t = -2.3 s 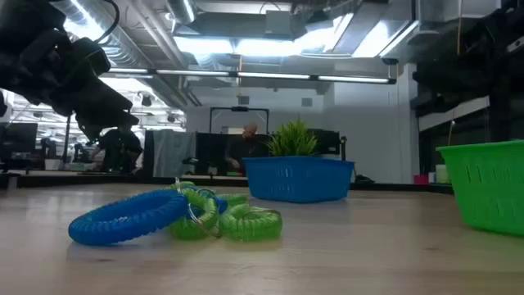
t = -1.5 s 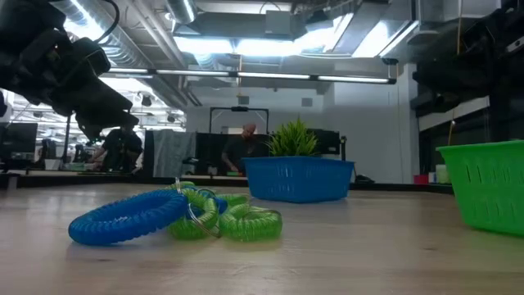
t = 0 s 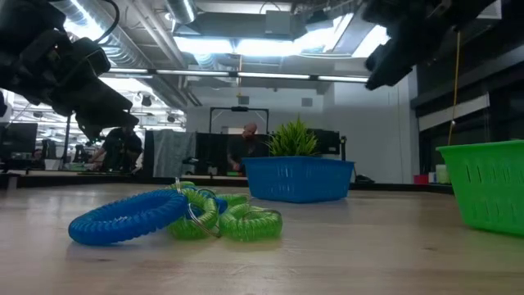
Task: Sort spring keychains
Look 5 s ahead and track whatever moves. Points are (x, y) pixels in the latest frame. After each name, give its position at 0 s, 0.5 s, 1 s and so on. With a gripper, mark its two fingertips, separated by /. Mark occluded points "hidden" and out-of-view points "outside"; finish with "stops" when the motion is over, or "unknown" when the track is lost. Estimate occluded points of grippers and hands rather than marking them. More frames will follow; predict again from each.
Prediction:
green spring keychain: (251, 223) (251, 223) (251, 223) (251, 223) (251, 223) (251, 223) (252, 223) (257, 223) (263, 223) (269, 222) hidden
robot's right gripper: (371, 82)/(365, 89) (332, 83)/(321, 91) (298, 86)/(282, 96) (298, 117)/(276, 116) (298, 200)/(272, 188) (283, 207)/(255, 195) (281, 235)/(256, 221) (284, 243)/(258, 228) (307, 250)/(282, 241) (292, 241)/(290, 240) (289, 196)/(289, 196)

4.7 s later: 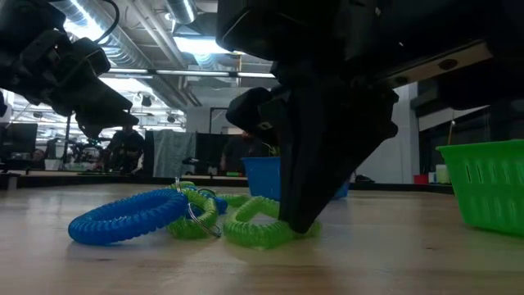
green spring keychain: (271, 222) hidden hidden hidden hidden hidden hidden hidden (520, 63) (522, 108) hidden
robot's right gripper: (290, 236)/(290, 236) (283, 150)/(283, 150) outside outside outside outside outside outside outside outside outside

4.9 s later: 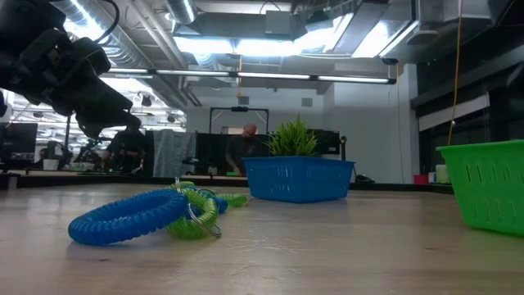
robot's left gripper: (138, 121)/(132, 108) (138, 121)/(132, 108) (138, 121)/(132, 108) (138, 121)/(132, 108) (138, 121)/(132, 108) (138, 121)/(132, 108) (138, 121)/(132, 108) (137, 121)/(131, 106) (135, 123)/(128, 108) (138, 110)/(127, 101) (171, 101)/(166, 97)
robot's right gripper: outside outside outside outside outside (408, 4)/(400, 34) outside/(346, 12) outside/(339, 19) outside/(337, 21) outside/(337, 22) (334, 28)/(334, 46)

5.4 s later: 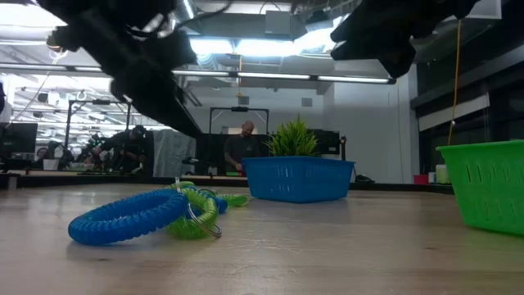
green spring keychain: (186, 191) (186, 191) (186, 191) (187, 192) (196, 176) (212, 146) (238, 83) (251, 60) (257, 49) (264, 45) (271, 36)
robot's left gripper: (202, 135)/(199, 135) (199, 173)/(198, 180) (201, 187)/(200, 192) (190, 194)/(188, 197) (187, 190)/(187, 190) (204, 138)/(204, 138) (233, 75)/(233, 75) (242, 60)/(242, 60) (251, 43)/(251, 43) (254, 43)/(255, 42) (247, 41)/(252, 39)
robot's right gripper: (331, 41)/(332, 57) (331, 51)/(332, 66) (330, 50)/(332, 66) (330, 50)/(332, 66) (328, 46)/(332, 65) (315, 29)/(319, 50) (286, 45)/(292, 63) (271, 44)/(277, 61) (268, 41)/(274, 59) (270, 49)/(271, 52) (275, 43)/(275, 45)

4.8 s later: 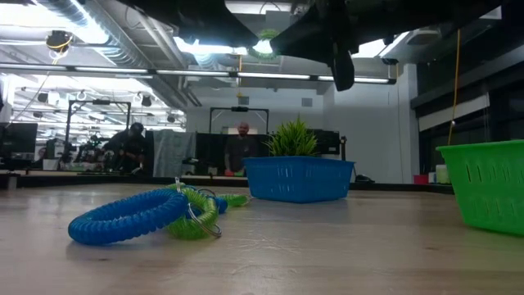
green spring keychain: (264, 45) (280, 22) hidden (421, 37) (508, 82) (515, 100) hidden hidden hidden hidden hidden
robot's left gripper: (253, 42)/(256, 41) (241, 34)/(248, 32) (230, 53)/(231, 42) (216, 60)/(213, 47) (216, 66)/(214, 53) (216, 67)/(214, 54) (216, 67)/(214, 55) (219, 69)/(217, 58) (210, 83)/(209, 75) (171, 121)/(170, 117) (165, 145)/(163, 141)
robot's right gripper: (271, 46)/(272, 48) (290, 27)/(290, 29) outside (425, 37)/(424, 42) outside outside outside outside outside (465, 43)/(461, 76) outside/(336, 22)

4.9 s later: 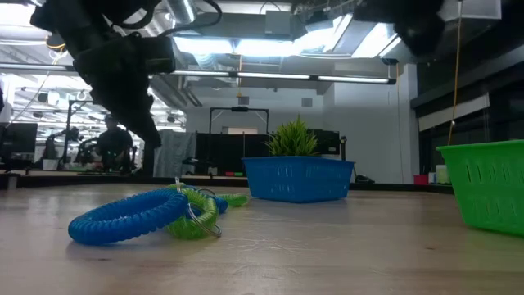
green spring keychain: (176, 194) (176, 194) (176, 194) (176, 194) (172, 194) (204, 134) (236, 75) (246, 75) (258, 72) (261, 77) (263, 79)
robot's left gripper: (161, 144)/(159, 142) (171, 161)/(166, 159) (171, 193)/(167, 196) (170, 197)/(169, 199) (171, 191)/(171, 191) (208, 126)/(208, 127) (236, 71)/(236, 71) (245, 71)/(246, 71) (254, 64)/(255, 64) (258, 65)/(260, 64) (254, 65)/(255, 63)
robot's right gripper: outside/(352, 16) (299, 8)/(303, 35) (298, 5)/(302, 32) (298, 5)/(302, 32) (298, 5)/(302, 33) (289, 18)/(296, 43) (277, 48)/(286, 69) (265, 55)/(274, 75) (261, 61)/(271, 79) (265, 71)/(267, 75) (266, 82)/(268, 85)

